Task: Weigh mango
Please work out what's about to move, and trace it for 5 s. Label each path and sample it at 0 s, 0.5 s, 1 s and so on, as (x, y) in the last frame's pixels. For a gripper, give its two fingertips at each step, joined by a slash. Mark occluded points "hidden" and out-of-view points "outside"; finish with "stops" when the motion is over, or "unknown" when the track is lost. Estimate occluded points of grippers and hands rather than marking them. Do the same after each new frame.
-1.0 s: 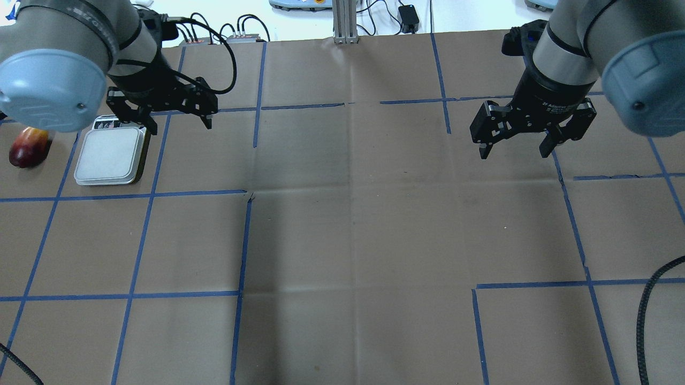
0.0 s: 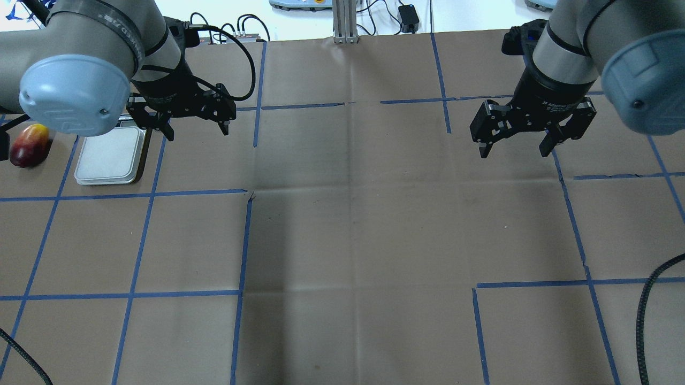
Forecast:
red and yellow mango: (30, 147) (30, 147) (30, 147) (30, 147) (30, 147) (29, 146) (42, 134) (94, 138) (102, 143) stops
robot's left gripper: (174, 136)/(223, 130) (145, 134)/(194, 126) (54, 135)/(100, 125) outside/(38, 118) (7, 140)/(40, 134) (17, 145)/(40, 141) (40, 124)/(63, 122) (92, 137)/(114, 136) (93, 137)/(119, 136) (86, 106)/(124, 105) (144, 86)/(192, 82)

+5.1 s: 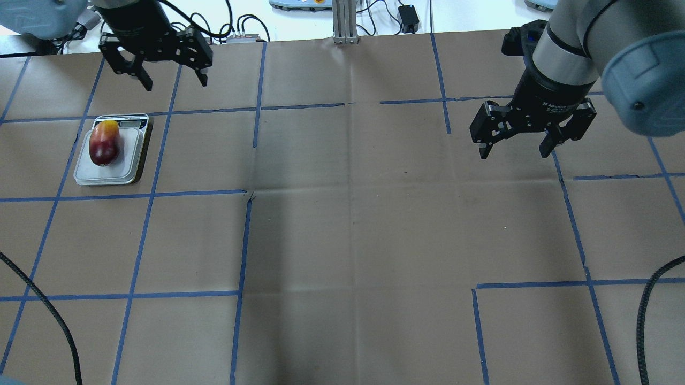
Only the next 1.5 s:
robot's left gripper: (155, 86)/(206, 83) (184, 96)/(236, 94) (184, 108)/(236, 107) (182, 108)/(234, 106)

